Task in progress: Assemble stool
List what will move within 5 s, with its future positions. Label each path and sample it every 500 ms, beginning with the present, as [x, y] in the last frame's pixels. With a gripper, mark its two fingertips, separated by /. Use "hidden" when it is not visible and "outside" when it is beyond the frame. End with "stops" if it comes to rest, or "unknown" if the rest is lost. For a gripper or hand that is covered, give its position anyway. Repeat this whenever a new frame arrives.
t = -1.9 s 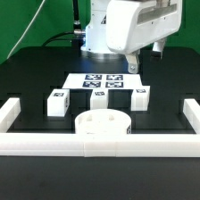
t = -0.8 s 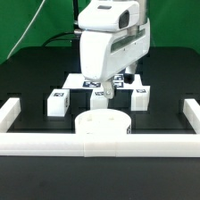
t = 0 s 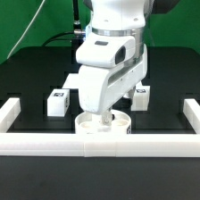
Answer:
round white stool seat: [103, 126] [103, 126] [103, 125] [122, 125] [141, 125] [160, 126] [169, 125] stops
gripper: [110, 122]/[124, 108] [108, 125]/[123, 111] [114, 120]/[117, 117] [115, 118]/[116, 118] [139, 118]/[140, 117] [172, 120]/[173, 120] [178, 120]/[178, 120] [181, 115]/[182, 115] [176, 103]/[191, 94] [147, 105]/[165, 94] [144, 103]/[163, 92]

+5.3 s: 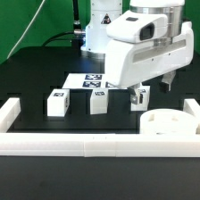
white stool leg with tags: [141, 98] [141, 98] [141, 98] [141, 98] [141, 98] [141, 98] [141, 98] [141, 98] [143, 93] [147, 84] [150, 76]
gripper: [138, 102]/[162, 93] [137, 100]/[167, 95] [125, 99]/[158, 98] [131, 99]/[163, 100] [128, 96]/[160, 97] [127, 97]/[158, 98] [123, 96]/[153, 98] [129, 97]/[153, 99] [134, 97]/[149, 98] [139, 71]/[156, 71] [141, 74]/[158, 74]

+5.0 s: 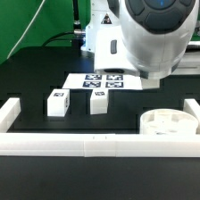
white stool leg with tags: [150, 76] [161, 68] [165, 70] [176, 78] [189, 86] [197, 91] [195, 91] [193, 94] [190, 98] [190, 101] [187, 102]
gripper: [141, 74]/[158, 74] [151, 66]/[170, 64] [157, 66]/[176, 64] [165, 72]/[186, 70] [169, 75]/[189, 72] [187, 85]/outside [185, 84]/outside [177, 87]/[198, 84] [180, 90]/outside [179, 95]/[198, 92] [176, 98]/outside

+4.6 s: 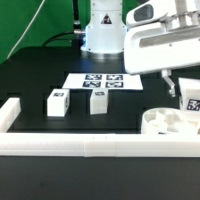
white stool leg with tags: [191, 102] [186, 102] [185, 102] [185, 102] [185, 102] [185, 102] [185, 102] [185, 102] [185, 102] [185, 102] [183, 101]
gripper: [180, 95]/outside [172, 98]/outside [165, 93]/outside [163, 87]/outside [166, 89]/outside [165, 90]/outside [172, 95]/outside [182, 96]/[196, 85] [189, 98]/[194, 88] [189, 98]/[193, 90] [189, 97]/[192, 91]

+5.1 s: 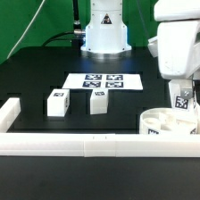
white stool leg with tags: [183, 101] [189, 100] [189, 101] [190, 101] [191, 102] [192, 102] stops
gripper: [188, 97]/[193, 91] [184, 97]/outside [181, 97]/outside [180, 95]/[198, 96] [183, 94]/[196, 97] [190, 93]/[196, 99] [188, 88]/outside [187, 84]/outside [185, 87]/outside [182, 90]/outside [190, 90]/outside

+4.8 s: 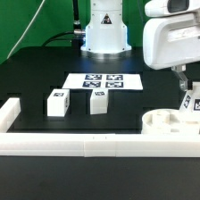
white stool leg with tags: [193, 102] [193, 102] [193, 102] [193, 102] [193, 103] [193, 104] [193, 104] [191, 105] [190, 105] [188, 105] [187, 106]
gripper: [189, 89]/outside [191, 91]/outside [197, 93]/outside [196, 98]/[194, 88] [194, 96]/[192, 91] [190, 97]/[193, 91] [186, 97]/[198, 92] [182, 96]/outside [179, 95]/outside [184, 93]/outside [186, 92]/outside

